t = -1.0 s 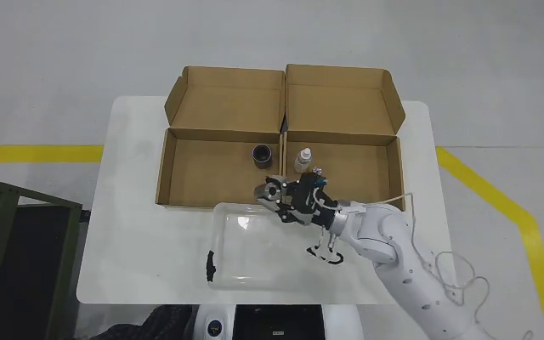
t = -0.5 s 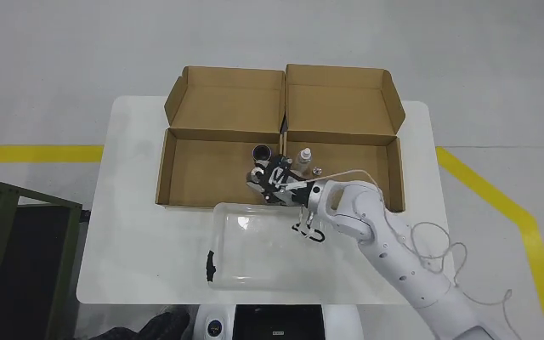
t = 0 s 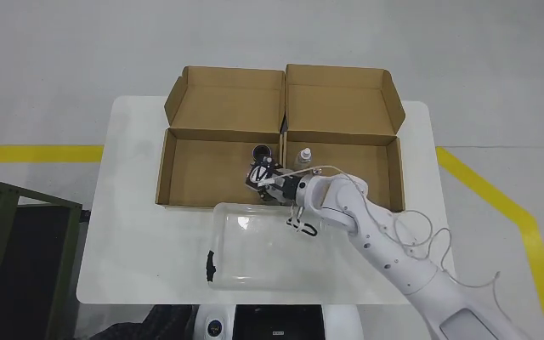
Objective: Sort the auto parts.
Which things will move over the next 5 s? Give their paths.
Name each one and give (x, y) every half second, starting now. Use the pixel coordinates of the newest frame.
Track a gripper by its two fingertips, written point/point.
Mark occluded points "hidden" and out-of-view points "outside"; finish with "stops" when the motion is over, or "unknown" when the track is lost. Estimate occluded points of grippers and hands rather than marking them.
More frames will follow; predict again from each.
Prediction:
robot's right gripper: (247, 182)/(253, 170) (248, 184)/(253, 172) (249, 188)/(254, 175) (247, 191)/(254, 173) (235, 194)/(240, 173) (248, 195)/(258, 172) (302, 196)/(319, 174) (367, 205)/(393, 187) (387, 226)/(432, 203) (384, 229)/(437, 202) (384, 229)/(437, 202)

